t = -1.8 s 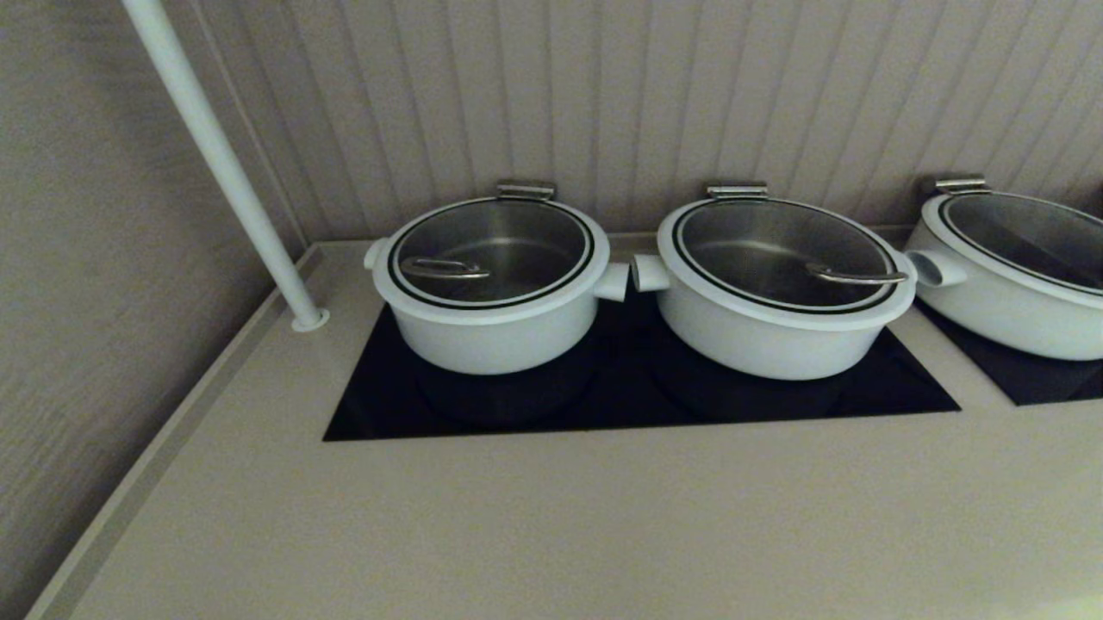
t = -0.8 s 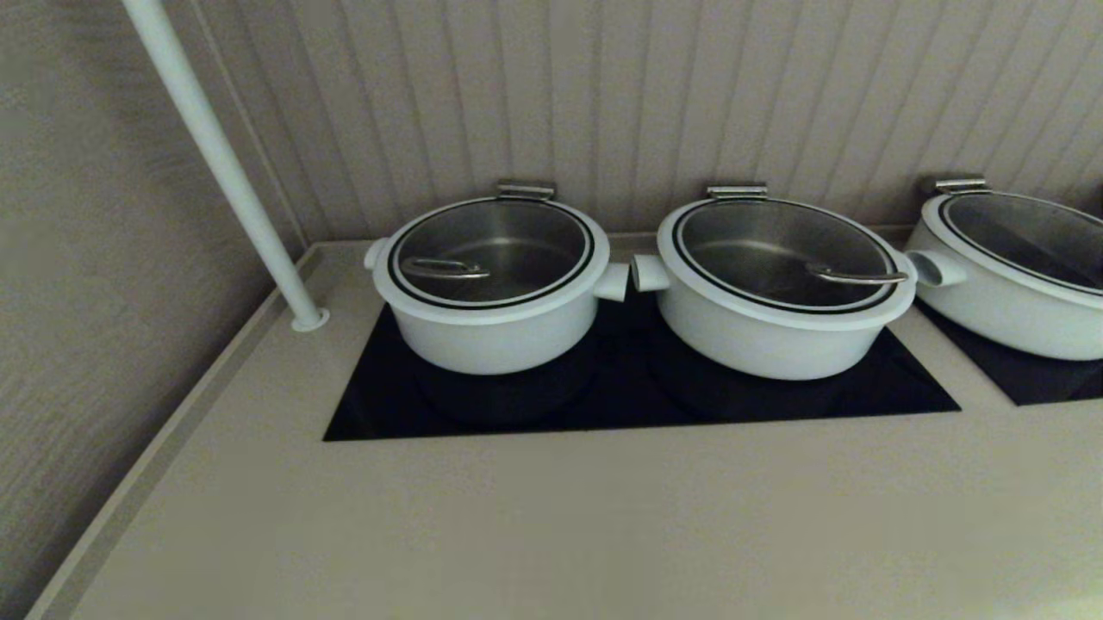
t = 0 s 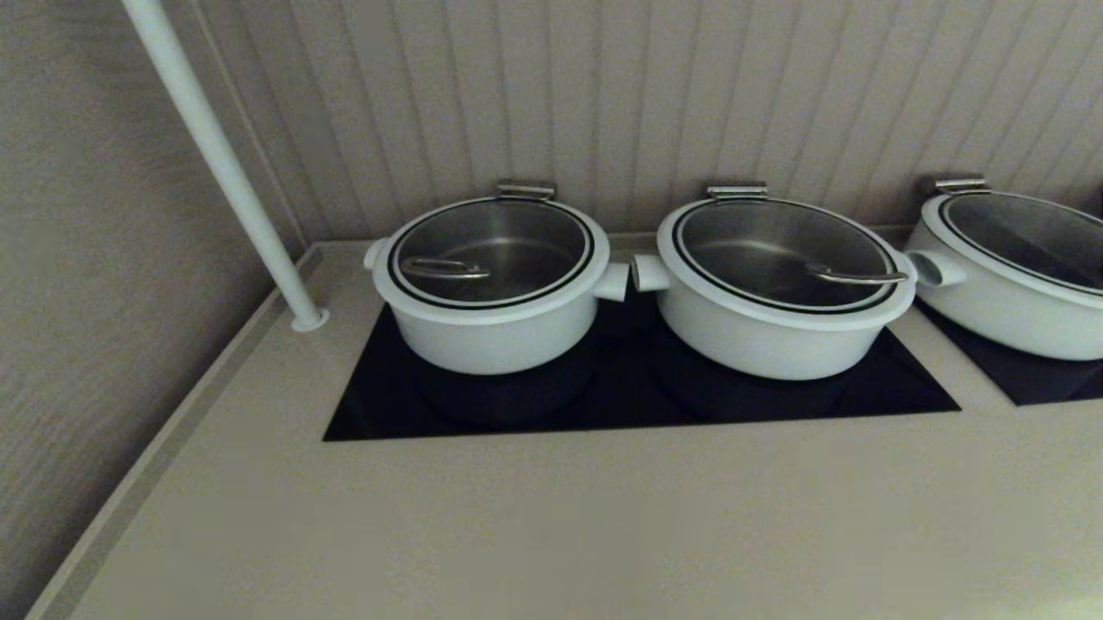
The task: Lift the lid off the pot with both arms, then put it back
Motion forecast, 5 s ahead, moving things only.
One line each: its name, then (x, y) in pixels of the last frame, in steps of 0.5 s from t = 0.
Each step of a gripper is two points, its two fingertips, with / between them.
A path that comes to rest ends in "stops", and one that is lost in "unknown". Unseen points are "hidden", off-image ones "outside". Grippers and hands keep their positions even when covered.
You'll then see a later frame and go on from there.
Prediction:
robot's left gripper: outside (23, 615)/(28, 617) (104, 512)/(106, 517) (277, 422)/(279, 425) (371, 394)/(373, 396) (411, 347)/(413, 348) (435, 314)/(437, 316) (448, 303)/(450, 304) (450, 301)/(452, 302) (449, 276)/(451, 277) (447, 253)/(449, 253)

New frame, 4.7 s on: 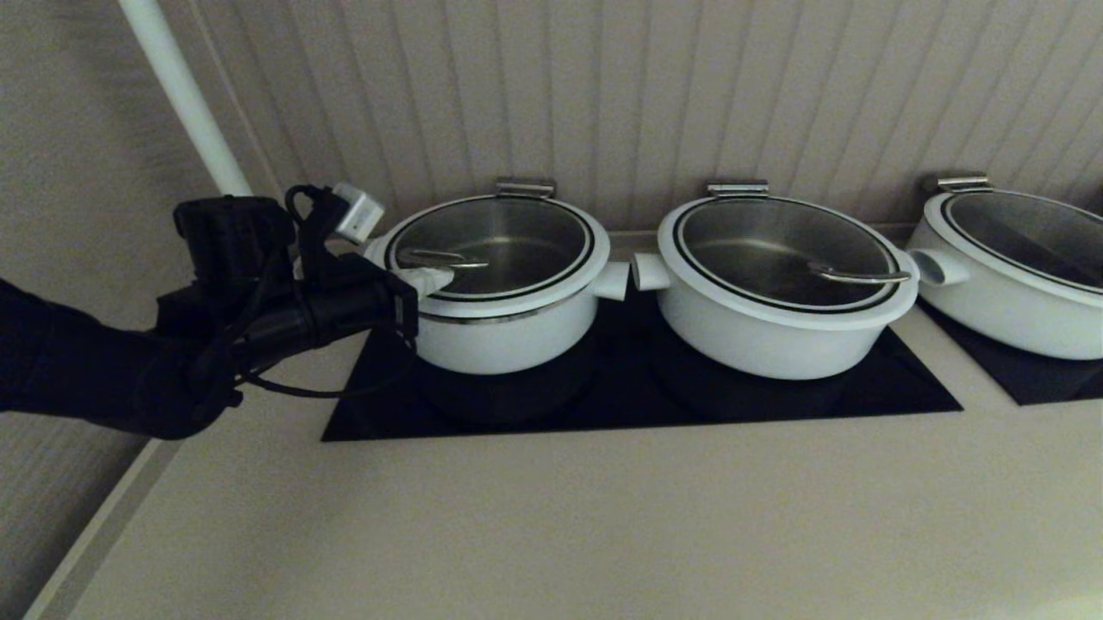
glass pot lid with white rim: (491, 250) (490, 240) (489, 237) (489, 235) (489, 234) (489, 236) (489, 237) (488, 233) (486, 231) (481, 228) (477, 227)
robot's left gripper: (450, 270)/(452, 271) (445, 241)/(447, 242) (442, 237)/(444, 238) (439, 230)/(441, 231) (439, 231)/(442, 232) (445, 240)/(448, 241) (452, 236)/(454, 236) (443, 223)/(445, 224) (439, 217)/(441, 218) (430, 211)/(432, 211) (427, 207)/(429, 208)
robot's right gripper: outside outside outside (1101, 469)/outside (931, 431)/(933, 427) (797, 381)/(799, 377) (683, 333)/(685, 329) (612, 332)/(614, 328) (572, 310)/(574, 307) (559, 313)/(561, 310) (548, 303)/(550, 301)

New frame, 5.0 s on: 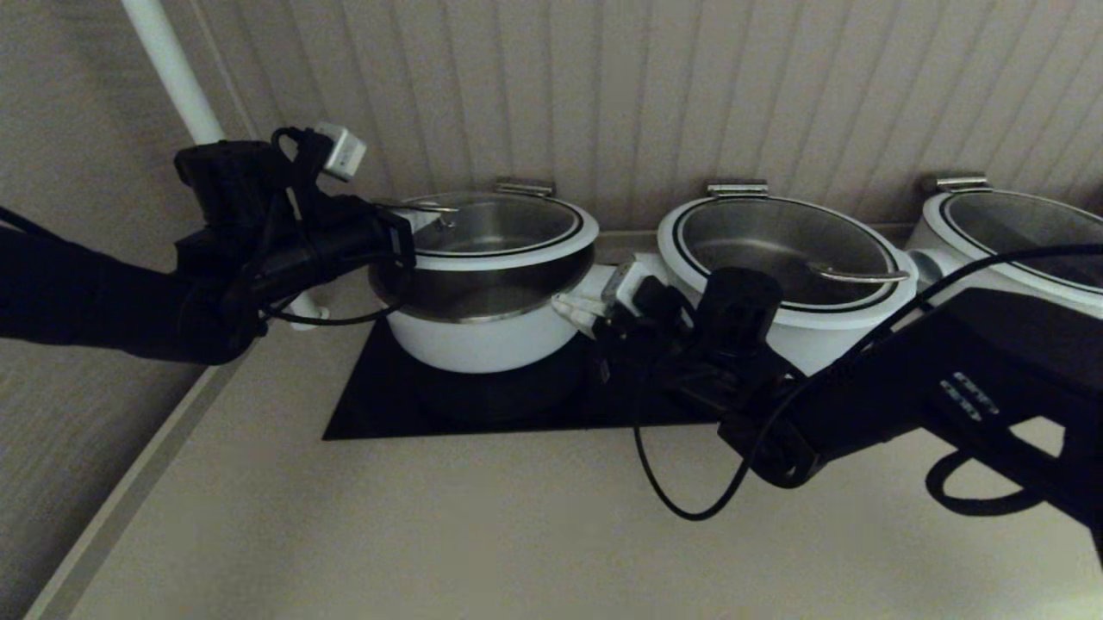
robot's left gripper: (427, 207)/(429, 208) (428, 208)/(430, 209) (427, 205)/(429, 205) (426, 203)/(428, 203) (424, 208)/(426, 208) (418, 219)/(420, 220) (401, 211)/(404, 211) (361, 202)/(363, 203) (339, 252)/(342, 253) (353, 282)/(355, 283) (373, 253)/(375, 254)
robot's right gripper: (548, 303)/(550, 301) (539, 284)/(541, 282) (531, 273)/(533, 271) (523, 263)/(525, 261) (523, 242)/(525, 240) (528, 241)/(530, 238) (528, 240)/(530, 238) (528, 236)/(530, 234) (528, 233)/(530, 231) stops

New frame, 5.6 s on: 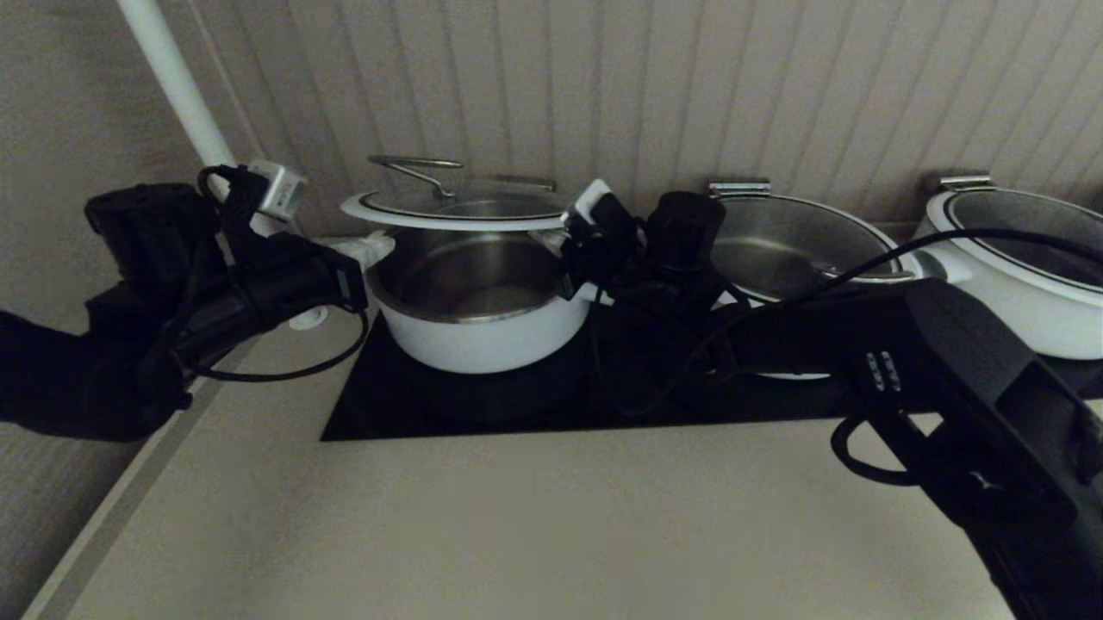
robot's left gripper: (389, 241)/(391, 242) (399, 232)/(401, 233) (403, 219)/(405, 219) (402, 219)/(404, 219) (401, 212)/(403, 212) (401, 213)/(404, 213) (401, 212)/(403, 212) (400, 210)/(402, 211) (398, 206)/(400, 207) (395, 201)/(397, 201) (392, 196)/(394, 196)
robot's right gripper: (526, 221)/(528, 219) (526, 220)/(528, 218) (526, 220)/(528, 218) (526, 218)/(528, 216) (526, 218)/(528, 215) (528, 230)/(529, 228) (536, 255)/(537, 252) (554, 270)/(556, 268) (601, 289)/(603, 286) (755, 337)/(757, 334) (853, 408)/(857, 406)

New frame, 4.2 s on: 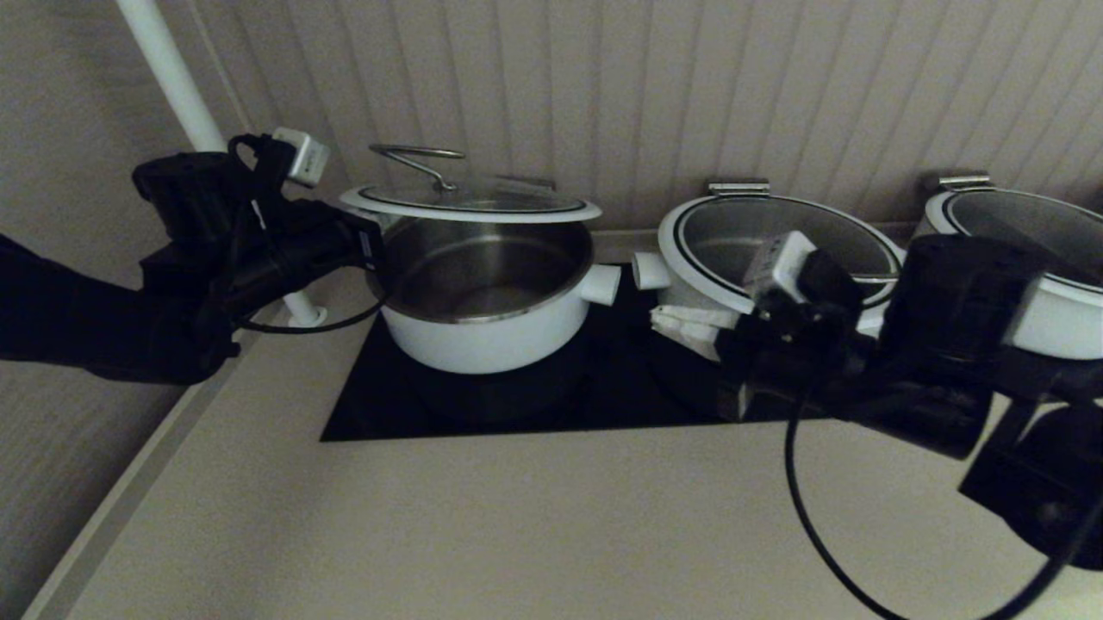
robot's left gripper: (397, 204)/(399, 205) (393, 199)/(395, 199) (389, 195)/(392, 196) (388, 195)/(390, 196) (389, 197)/(391, 197) (389, 196)/(391, 197) (388, 195)/(390, 196) (387, 195)/(390, 196) (385, 191)/(388, 191) stops
robot's right gripper: (648, 316)/(649, 312) (808, 355)/(811, 353) (888, 458)/(892, 456) (987, 563)/(991, 562) outside outside outside outside outside outside outside

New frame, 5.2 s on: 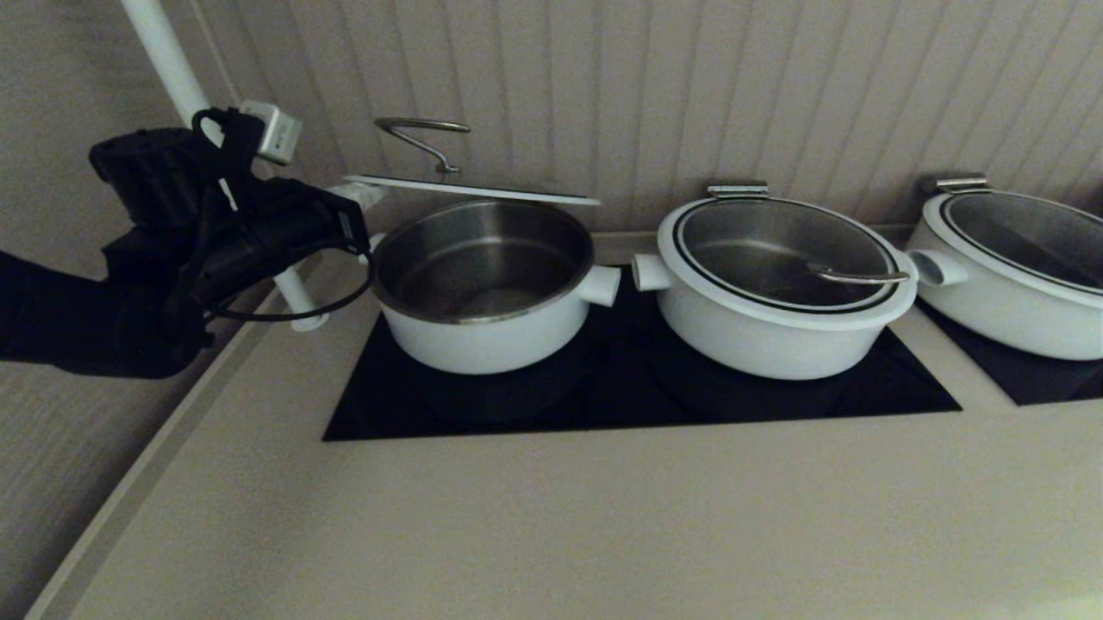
glass pot lid with white rim: (471, 186) (473, 178) (474, 168) (475, 154) (476, 149) (477, 140) (480, 128) stops
robot's left gripper: (383, 184)/(385, 184) (382, 169)/(385, 170) (383, 153)/(385, 153) (393, 124)/(395, 125) (399, 116)/(401, 116) (404, 100)/(407, 101) (419, 85)/(422, 85) (424, 59)/(427, 59) (427, 61)/(429, 61) (418, 67)/(421, 68) (397, 70)/(400, 70)

